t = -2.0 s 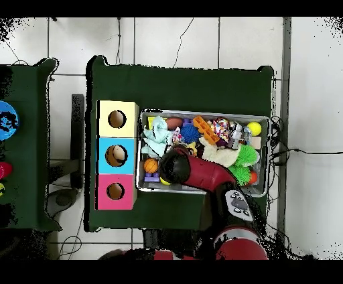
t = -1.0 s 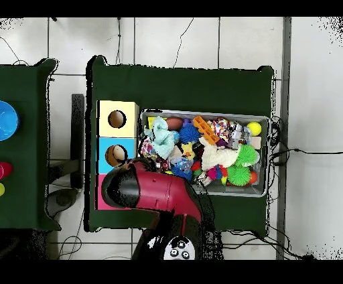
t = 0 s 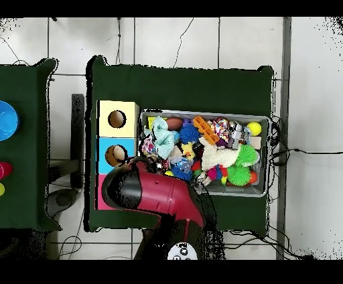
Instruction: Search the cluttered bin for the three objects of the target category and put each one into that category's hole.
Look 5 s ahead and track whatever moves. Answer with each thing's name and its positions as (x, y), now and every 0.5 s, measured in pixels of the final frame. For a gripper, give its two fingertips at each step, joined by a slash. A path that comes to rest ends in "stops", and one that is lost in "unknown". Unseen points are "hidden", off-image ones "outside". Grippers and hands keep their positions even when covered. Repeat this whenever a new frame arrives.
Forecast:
multicolored patterned cloth: (149, 147) (140, 153) (133, 153) (128, 144) (125, 131) (120, 120) (117, 115) stops
gripper: (151, 159)/(152, 159) (143, 166)/(143, 166) (135, 166)/(135, 166) (130, 155)/(130, 155) (126, 142)/(127, 142) (121, 128)/(122, 128) (117, 123)/(117, 123) (117, 122)/(117, 122) (117, 122)/(117, 122) (118, 122)/(118, 122) (119, 119)/(120, 119)

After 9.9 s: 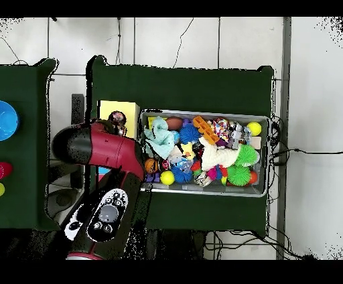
gripper: (114, 122)/(124, 125) (114, 124)/(125, 128) (115, 126)/(125, 129) (128, 147)/(139, 150) (166, 145)/(177, 148) (191, 143)/(202, 146) (182, 137)/(192, 140) (187, 124)/(197, 126) (205, 108)/(216, 109) (221, 97)/(233, 98) (224, 104)/(236, 104)

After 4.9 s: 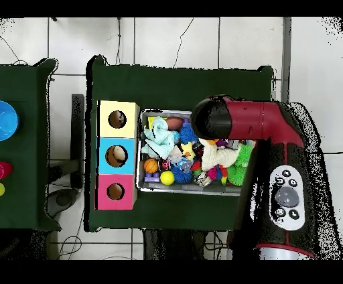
gripper: (225, 101)/(238, 102) (212, 108)/(224, 108) (211, 113)/(222, 113) (223, 117)/(233, 118) (217, 120)/(228, 120) (210, 126)/(220, 126) (215, 133)/(225, 133) (216, 135)/(226, 135) (217, 132)/(227, 133) (218, 128)/(228, 128) (220, 127)/(230, 127)

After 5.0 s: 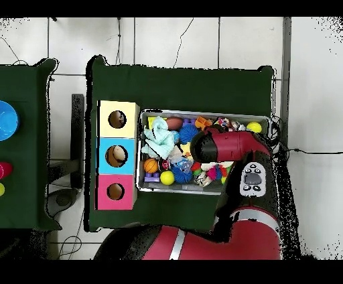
multicolored patterned cloth: (222, 128) (222, 128) (222, 128) (222, 128) (221, 129) (217, 132) hidden hidden (161, 141) (151, 139) (134, 146)
gripper: (220, 127)/(230, 127) (220, 127)/(230, 126) (220, 127)/(229, 126) (220, 127)/(230, 126) (223, 126)/(223, 126) (221, 127)/(222, 127) (203, 140)/(203, 140) (180, 145)/(181, 145) (170, 138)/(171, 138) (157, 134)/(158, 135) (136, 145)/(137, 145)

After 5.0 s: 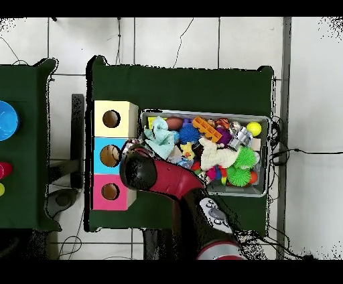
multicolored patterned cloth: (132, 146) (116, 153) (105, 160) (106, 154) (111, 140) (110, 118) (113, 116) (126, 114) (124, 113) (117, 115) (114, 118)
gripper: (135, 145)/(135, 146) (126, 151)/(126, 152) (112, 161)/(113, 161) (115, 153)/(115, 153) (119, 137)/(120, 137) (118, 119)/(119, 119) (121, 116)/(122, 116) (132, 110)/(133, 111) (131, 109)/(132, 109) (119, 114)/(120, 114) (114, 119)/(115, 119)

